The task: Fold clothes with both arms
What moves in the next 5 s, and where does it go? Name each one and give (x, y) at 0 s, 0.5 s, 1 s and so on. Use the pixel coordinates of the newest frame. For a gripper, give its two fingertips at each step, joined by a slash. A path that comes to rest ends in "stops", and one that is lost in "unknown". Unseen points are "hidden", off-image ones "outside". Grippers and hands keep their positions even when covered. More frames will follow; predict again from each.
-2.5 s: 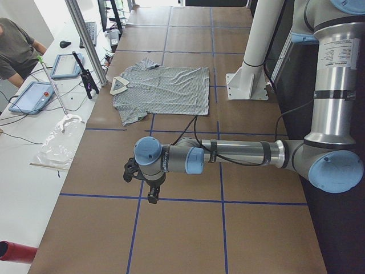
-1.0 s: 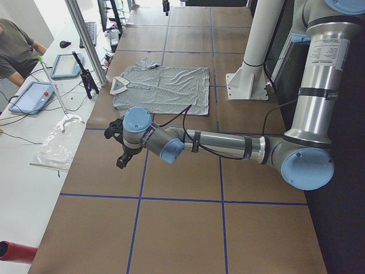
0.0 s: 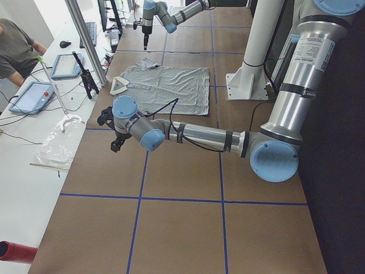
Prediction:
robot's left gripper: (118, 149)/(130, 134) (118, 147)/(129, 132) (118, 146)/(129, 132) (118, 146)/(129, 132) (118, 145)/(129, 131) (118, 145)/(129, 131) (117, 145)/(129, 131) (117, 145)/(129, 131) (118, 145)/(129, 130) (118, 142)/(129, 128) (121, 122)/(129, 109)
robot's right gripper: (146, 51)/(147, 46) (145, 59)/(146, 53) (146, 62)/(147, 56) (147, 62)/(148, 57) (147, 62)/(147, 59) (145, 61)/(145, 61) (141, 62)/(141, 62) (142, 70)/(142, 70) (141, 76)/(141, 76) (141, 78)/(140, 73) (140, 71)/(141, 63)

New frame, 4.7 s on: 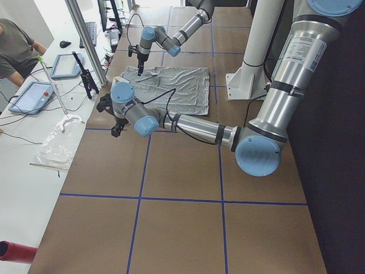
robot's left gripper: (119, 135)/(129, 121) (125, 115)/(131, 103) (125, 118)/(129, 106) (124, 124)/(127, 113) (122, 127)/(125, 116) (122, 127)/(125, 117) (123, 127)/(126, 117) (124, 120)/(124, 119) (129, 104)/(129, 104) (135, 92)/(135, 92) (131, 91)/(131, 89)
robot's right gripper: (140, 76)/(140, 69) (146, 66)/(147, 59) (155, 60)/(157, 53) stops

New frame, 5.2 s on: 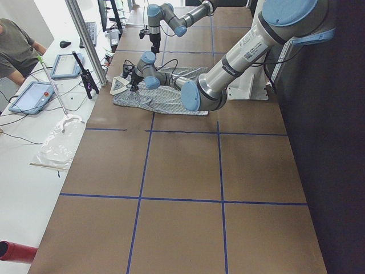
robot's left gripper: (132, 91)/(131, 85) (139, 92)/(139, 80) (151, 99)/(153, 88) (158, 105)/(161, 93) (159, 105)/(161, 94) (159, 106)/(161, 94) (159, 106)/(161, 95) (159, 106)/(161, 95) (159, 107)/(161, 95) (178, 109)/(176, 96) (204, 113)/(199, 103)
robot's right gripper: (156, 60)/(159, 54) (158, 62)/(161, 56) (176, 67)/(179, 62) (200, 69)/(202, 64) (206, 71)/(209, 65) (207, 72)/(209, 66) (208, 72)/(209, 69) (208, 71)/(208, 70) (207, 70)/(207, 70) stops

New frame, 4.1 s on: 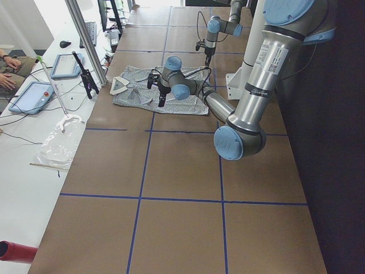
striped polo shirt: (163, 90) (163, 90) (163, 90) (163, 90) (163, 90) (163, 90) (164, 90) (171, 89) (178, 87) (186, 86) (183, 87)
robot's left gripper: (160, 107)/(162, 95) (187, 110)/(183, 98) (209, 115)/(203, 105) (212, 118)/(206, 109) (211, 118)/(206, 110) (209, 117)/(206, 112) (207, 115)/(207, 114) (207, 109)/(207, 109) (219, 102)/(219, 102) (236, 91)/(236, 91) (217, 85)/(217, 85)
robot's right gripper: (207, 70)/(207, 70) (207, 69)/(207, 68) (206, 68)/(206, 68) (205, 68)/(205, 68) (205, 68)/(205, 68) (205, 68)/(205, 68) (205, 68)/(205, 68) (205, 67)/(205, 67) (211, 59)/(212, 59) (221, 52)/(221, 51) (205, 50)/(205, 50)

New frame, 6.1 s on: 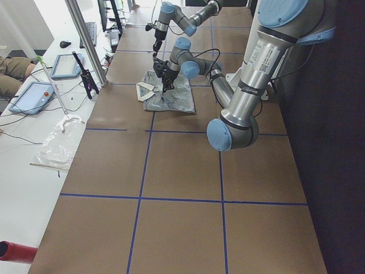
robot's left gripper: (164, 92)/(163, 92) (149, 104)/(149, 104) (148, 103)/(148, 103) (148, 102)/(147, 100) (150, 104)/(146, 95) (151, 103)/(147, 91) (155, 96)/(151, 84) stops
robot's right gripper: (155, 57)/(155, 57) (152, 59)/(153, 59) (149, 61)/(149, 61) (148, 62)/(148, 61) (147, 63)/(150, 61) (152, 64)/(156, 59) (172, 66)/(175, 61) (178, 70)/(181, 64) (180, 71)/(182, 66) (181, 70)/(182, 69) (183, 66)/(183, 66)

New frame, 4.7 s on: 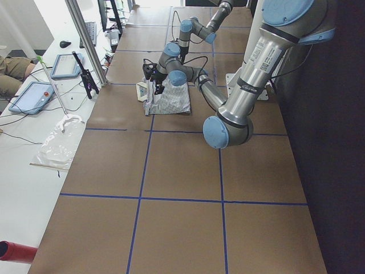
striped polo shirt: (166, 92) (172, 87) (182, 81) (191, 76) (190, 76) (190, 76) (190, 76) (190, 76) (189, 75) (187, 78) (184, 81)
robot's left gripper: (155, 94)/(152, 82) (156, 93)/(152, 81) (159, 91)/(155, 79) (164, 89)/(161, 76) (184, 92)/(178, 81) (206, 100)/(199, 92) (207, 101)/(200, 94) (204, 101)/(198, 95) (199, 98)/(198, 98) (187, 99)/(186, 99) (161, 98)/(161, 98)
robot's right gripper: (182, 69)/(182, 69) (187, 62)/(187, 62) (205, 57)/(205, 57) (221, 58)/(221, 57) (212, 58)/(214, 55) (202, 54)/(205, 50) (200, 54)/(204, 50) stops

